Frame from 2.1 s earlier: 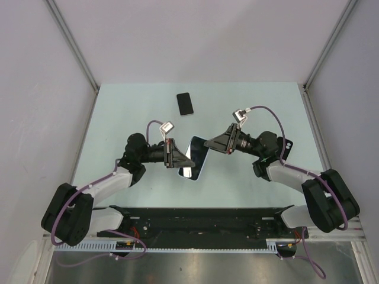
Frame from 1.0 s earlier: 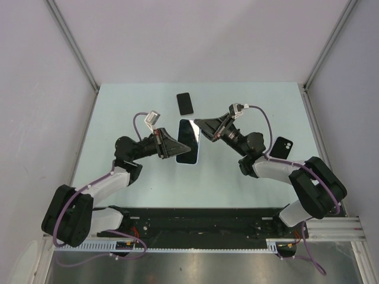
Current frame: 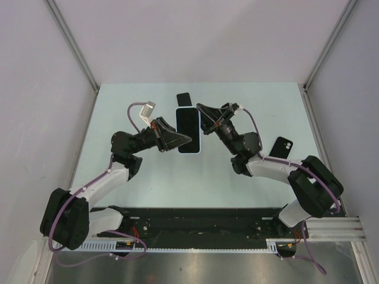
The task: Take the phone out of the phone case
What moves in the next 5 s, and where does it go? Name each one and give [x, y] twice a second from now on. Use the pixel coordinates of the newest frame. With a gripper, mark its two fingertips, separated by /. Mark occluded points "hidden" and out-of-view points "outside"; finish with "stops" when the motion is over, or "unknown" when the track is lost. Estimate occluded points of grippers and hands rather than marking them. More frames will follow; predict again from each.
black smartphone: [188, 130] [189, 134] [189, 140] [189, 145] [188, 148] [187, 145] [185, 138] [184, 139] [183, 141] stops
light blue phone case: [188, 130] [189, 134] [189, 140] [189, 145] [188, 148] [187, 145] [185, 138] [184, 139] [183, 141] stops
robot's left gripper: [192, 137]/[192, 138] [192, 137]/[192, 138] [191, 146]/[191, 147] [191, 154]/[191, 154] [190, 157]/[190, 157] [187, 154]/[187, 154] [188, 145]/[188, 145] [187, 145]/[187, 146] [185, 148]/[185, 149] stops
robot's right gripper: [195, 105]/[193, 107] [195, 104]/[193, 106] [211, 118]/[200, 126] [198, 138]/[192, 141] [192, 127]/[190, 128] [186, 122]/[185, 123] [189, 109]/[187, 111] [189, 109]/[186, 110] [188, 110]/[186, 112] [190, 113]/[190, 113] [205, 126]/[204, 128]

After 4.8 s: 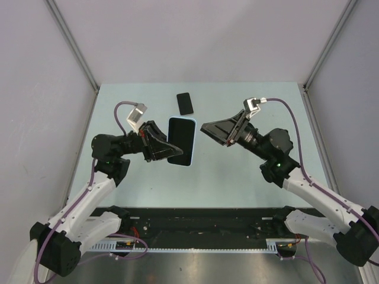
black smartphone: [181, 141] [181, 141] [182, 140] [182, 138] [180, 132] [181, 134] [182, 138] [184, 141] [185, 140] [182, 145] [178, 151]
light blue phone case: [181, 141] [181, 141] [182, 140] [182, 138] [180, 132] [181, 134] [182, 138] [184, 141] [185, 140] [182, 145] [178, 151]
robot's right gripper: [203, 124]/[202, 127] [203, 128]/[201, 127] [198, 122]/[197, 120] [197, 118]/[197, 118] [192, 108]/[192, 108] [195, 114]/[204, 114] [192, 117]/[194, 115] [195, 126]/[195, 124] [186, 125]/[186, 125] [180, 133]/[180, 133] [184, 131]/[184, 131]

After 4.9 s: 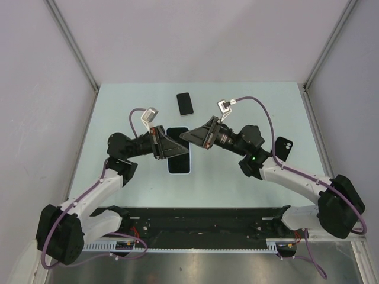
black smartphone: [178, 150] [175, 153] [175, 153] [170, 146] [164, 143] [161, 146] [158, 150] [156, 153] stops
light blue phone case: [178, 150] [175, 153] [175, 152] [170, 146] [164, 143] [161, 145] [158, 149] [156, 153] stops
robot's left gripper: [189, 148]/[188, 149] [186, 152]/[186, 153] [186, 153]/[186, 154] [182, 144]/[182, 145] [177, 141]/[177, 143] [175, 144]/[175, 146] [173, 150]/[172, 152] [171, 155]/[170, 157] [170, 156]/[169, 159] [169, 154]/[168, 157] [169, 152]/[169, 154]
robot's right gripper: [181, 133]/[182, 133] [186, 130]/[183, 130] [181, 135]/[180, 135] [172, 124]/[171, 125] [164, 121]/[162, 122] [163, 123]/[159, 125] [161, 128]/[157, 130] [159, 133]/[155, 133] [157, 133]/[153, 133] [155, 129]/[153, 128] [154, 126]/[153, 125]

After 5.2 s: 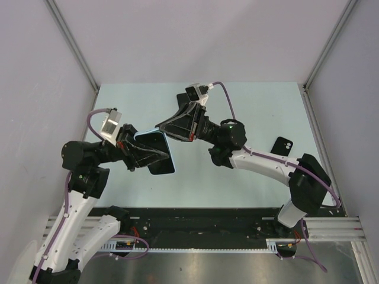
black smartphone: [155, 153] [154, 152] [154, 149] [156, 147] [167, 147] [176, 147] [178, 147] [185, 158] [210, 182] [218, 187] [217, 184]
light blue phone case: [155, 152] [154, 151] [154, 149] [156, 147] [167, 147] [176, 147] [178, 147] [186, 158] [211, 182] [219, 187] [218, 185]
robot's left gripper: [170, 153]/[170, 155] [170, 153]/[170, 155] [168, 147]/[168, 149] [169, 144]/[170, 146] [179, 145]/[178, 146] [187, 148]/[186, 148] [187, 148]/[187, 148] [193, 151]/[187, 152] [191, 121]/[187, 126] [174, 114]/[184, 118] [171, 128]/[183, 128]
robot's right gripper: [155, 126]/[153, 126] [154, 127]/[152, 128] [151, 121]/[149, 122] [153, 120]/[152, 119] [164, 123]/[164, 122] [182, 132]/[183, 133] [183, 136]/[184, 137] [189, 145]/[189, 145] [217, 168]/[217, 168] [221, 175]/[221, 175] [219, 169]/[221, 169]

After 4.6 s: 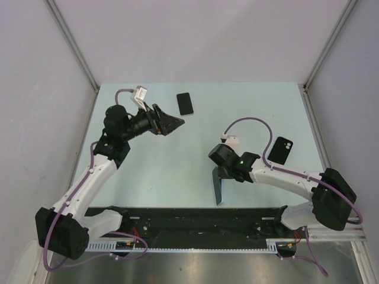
light blue phone case: [219, 186] [218, 184] [217, 183] [217, 183] [216, 182] [216, 183] [217, 184] [226, 186] [231, 174] [234, 152] [238, 150]
robot's left gripper: [172, 117]/[183, 120] [171, 130]/[183, 130] [171, 135]/[183, 134] [173, 138]/[184, 137] [190, 164]/[201, 158] [197, 173]/[204, 161] [203, 177]/[210, 162] [202, 178]/[211, 163] [196, 170]/[204, 155] [180, 152]/[188, 141] [174, 152]/[184, 145]
robot's right gripper: [222, 172]/[223, 172] [215, 170]/[219, 169] [215, 170]/[217, 170] [214, 171]/[218, 171] [218, 171]/[220, 171] [217, 171]/[219, 171] [217, 171]/[219, 171] [228, 173]/[230, 173] [233, 161]/[235, 161] [236, 138]/[238, 138] [244, 125]/[258, 134]

